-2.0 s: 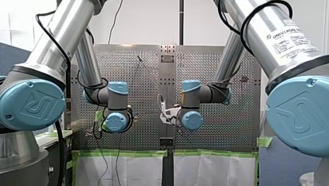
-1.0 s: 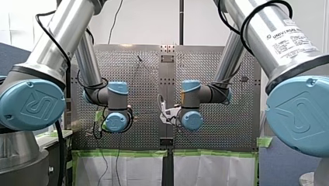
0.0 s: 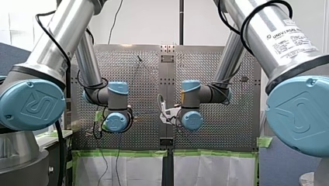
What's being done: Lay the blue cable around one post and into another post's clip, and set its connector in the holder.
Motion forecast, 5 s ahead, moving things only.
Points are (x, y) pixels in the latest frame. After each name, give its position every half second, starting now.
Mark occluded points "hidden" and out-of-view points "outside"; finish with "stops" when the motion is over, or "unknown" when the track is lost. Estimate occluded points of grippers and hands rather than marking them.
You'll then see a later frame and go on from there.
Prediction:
thin blue cable: (120, 138) (120, 138) (120, 138) (120, 138) (120, 138) (120, 138) (120, 138) (121, 138) (123, 139) (123, 136) (125, 129)
robot's left gripper: (129, 113) (129, 113) (129, 113) (129, 113) (129, 113) (129, 113) (129, 113) (129, 114) (131, 115) (130, 114) (130, 97)
robot's right gripper: (178, 110) (178, 110) (178, 110) (178, 110) (178, 110) (178, 110) (178, 110) (177, 110) (177, 115) (177, 110) (174, 87)

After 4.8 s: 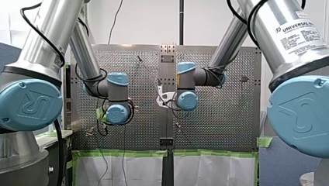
thin blue cable: (125, 133) (126, 122) (128, 113) (129, 104) (126, 101) (123, 101) (124, 101) (124, 104) (125, 107) (126, 109) (128, 111)
robot's left gripper: (130, 105) (129, 85) (129, 62) (128, 39) (123, 28) (120, 36) (123, 40) (124, 52) (129, 62) stops
robot's right gripper: (175, 97) (174, 72) (176, 43) (175, 29) (170, 34) (168, 30) (166, 31) (171, 36) (177, 46) (186, 61) (193, 70)

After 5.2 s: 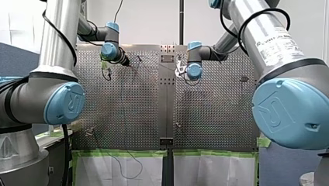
thin blue cable: (129, 112) (133, 111) (141, 111) (149, 112) (150, 116) (146, 118) (147, 117) (146, 115) (145, 114) stops
robot's right gripper: (193, 76) (198, 101) (207, 127) (217, 152) (225, 179) (221, 182) (214, 158) (213, 141) (211, 122) (210, 124) (210, 127)

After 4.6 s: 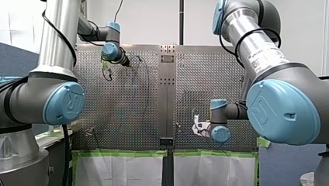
robot's left gripper: (128, 62) (128, 62) (131, 65) (130, 65) (124, 64) (121, 44) (125, 42) (127, 41) (126, 43) stops

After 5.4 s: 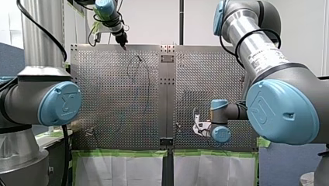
robot's left gripper: (125, 43) (125, 43) (125, 46) (139, 55) (148, 76) (154, 103) (152, 129) (148, 144) (159, 129) (163, 123) (164, 129)
robot's right gripper: (210, 126) (210, 126) (210, 126) (210, 126) (209, 124) (208, 118) (205, 118) (203, 111) stops

